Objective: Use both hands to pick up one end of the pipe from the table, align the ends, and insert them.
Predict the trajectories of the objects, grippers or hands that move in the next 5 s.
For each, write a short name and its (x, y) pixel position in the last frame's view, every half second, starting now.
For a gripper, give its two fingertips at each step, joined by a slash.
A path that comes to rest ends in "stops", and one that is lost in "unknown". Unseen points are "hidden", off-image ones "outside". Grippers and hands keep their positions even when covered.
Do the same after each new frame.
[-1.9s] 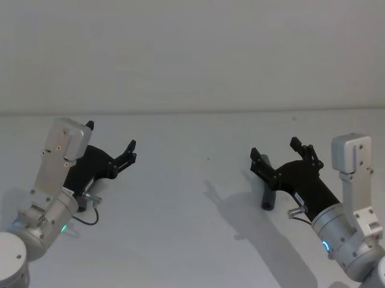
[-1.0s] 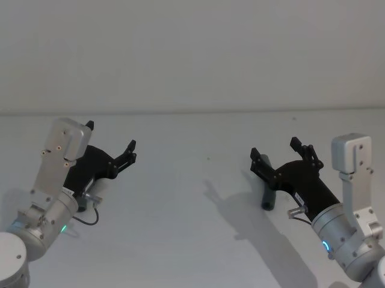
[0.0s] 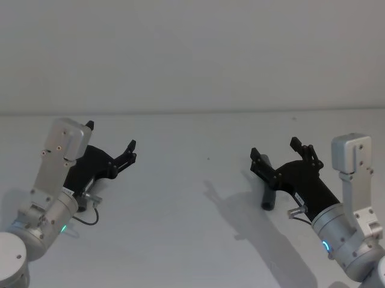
robot's left gripper: (93, 123)/(133, 142) (93, 123)/(133, 142) (94, 123)/(133, 142) (90, 120)/(130, 137) (82, 120)/(122, 135) (75, 130)/(115, 146) (71, 139)/(110, 155) (69, 145)/(107, 160) (60, 151)/(100, 164) (52, 160)/(91, 171) (60, 165)/(97, 177)

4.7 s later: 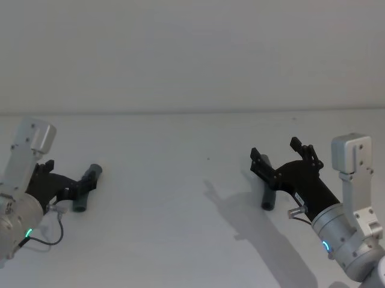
robot's left gripper: (54, 162)/(92, 174) (65, 168)/(102, 180) (70, 174)/(106, 185) (68, 175)/(105, 184) (68, 176)/(105, 184) (68, 176)/(105, 184) (75, 178)/(98, 182) (80, 179)/(92, 182) stops
robot's right gripper: (253, 151)/(292, 139) (253, 151)/(292, 139) (253, 151)/(292, 139) (253, 151)/(292, 139) (253, 151)/(292, 139) (253, 151)/(292, 139) (253, 151)/(292, 139) (254, 151)/(293, 139) (261, 149)/(300, 143) (260, 158)/(298, 153) (253, 170)/(289, 164)

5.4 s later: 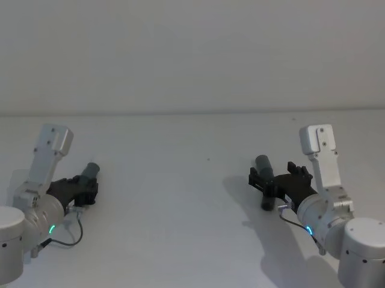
robot's right gripper: (252, 170)/(288, 163) (252, 175)/(287, 169) (253, 176)/(288, 170) (255, 176)/(290, 171) (252, 175)/(286, 170) (255, 174)/(278, 170) (262, 173)/(271, 172) (267, 172)/(268, 172) (267, 173)/(268, 173) (260, 175)/(272, 172) (251, 175)/(281, 170)

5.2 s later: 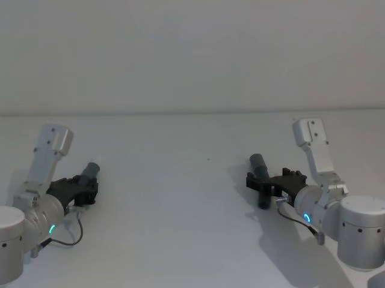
gray hose with white connector: (87, 183) (87, 183) (87, 183) (87, 183) (87, 183) (87, 183) (87, 183) (87, 182) (88, 180) (88, 177) (106, 168)
gray hose with socket end: (263, 181) (263, 181) (262, 181) (258, 181) (254, 181) stops
robot's left gripper: (80, 179)/(92, 182) (80, 179)/(92, 182) (80, 179)/(92, 182) (80, 179)/(92, 182) (80, 179)/(92, 182) (80, 179)/(92, 182) (80, 179)/(92, 182) (80, 179)/(92, 182) (80, 179)/(92, 181) (84, 172)/(96, 175) (101, 161)/(112, 164)
robot's right gripper: (249, 175)/(283, 170) (246, 178)/(280, 171) (239, 183)/(271, 172) (243, 181)/(262, 175) (248, 180)/(256, 177) stops

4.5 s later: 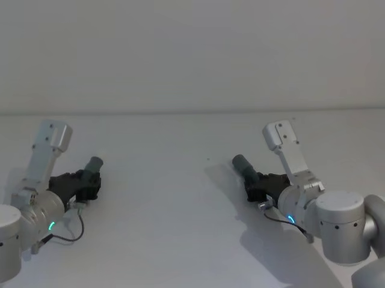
gray hose with white connector: (88, 177) (106, 168) (123, 161) (138, 161) (145, 166) (149, 166) (152, 165) (156, 165) (162, 175) (162, 169) (162, 164)
gray hose with socket end: (254, 179) (253, 179) (250, 173) (245, 159) (251, 159) (258, 161) (260, 161) (257, 160) (257, 163) (269, 167) (281, 172)
robot's left gripper: (84, 172)/(96, 175) (101, 161)/(112, 164) (122, 155)/(132, 161) (138, 156)/(147, 164) (144, 161)/(152, 171) (147, 162)/(154, 173) (154, 157)/(159, 169) (156, 158)/(162, 171) (166, 167)/(169, 181) (167, 161)/(169, 176) (165, 154)/(168, 170)
robot's right gripper: (248, 180)/(256, 178) (248, 181)/(256, 178) (243, 173)/(250, 169) (238, 159)/(244, 152) (246, 161)/(251, 153) (258, 166)/(261, 157) (256, 163)/(259, 154) (252, 162)/(255, 153) (256, 167)/(258, 157) (272, 171)/(274, 160) (282, 176)/(284, 166)

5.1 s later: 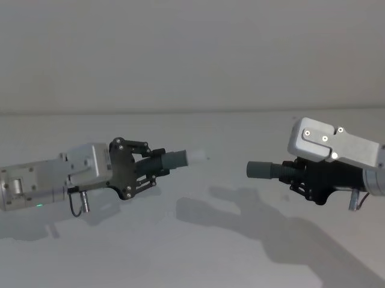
gray hose with socket end: (283, 173) (276, 170) (265, 162) (255, 157) (249, 154) (245, 152) (244, 154) (243, 155) (241, 154) (240, 152) (238, 152)
robot's right gripper: (282, 178)/(284, 167) (275, 176)/(277, 165) (262, 166)/(263, 155) (252, 162)/(253, 151) (245, 157)/(245, 145) (246, 158)/(246, 146) (245, 158)/(246, 146) (242, 161)/(242, 149) (240, 160)/(240, 148) (239, 157)/(240, 145) (236, 158)/(236, 147)

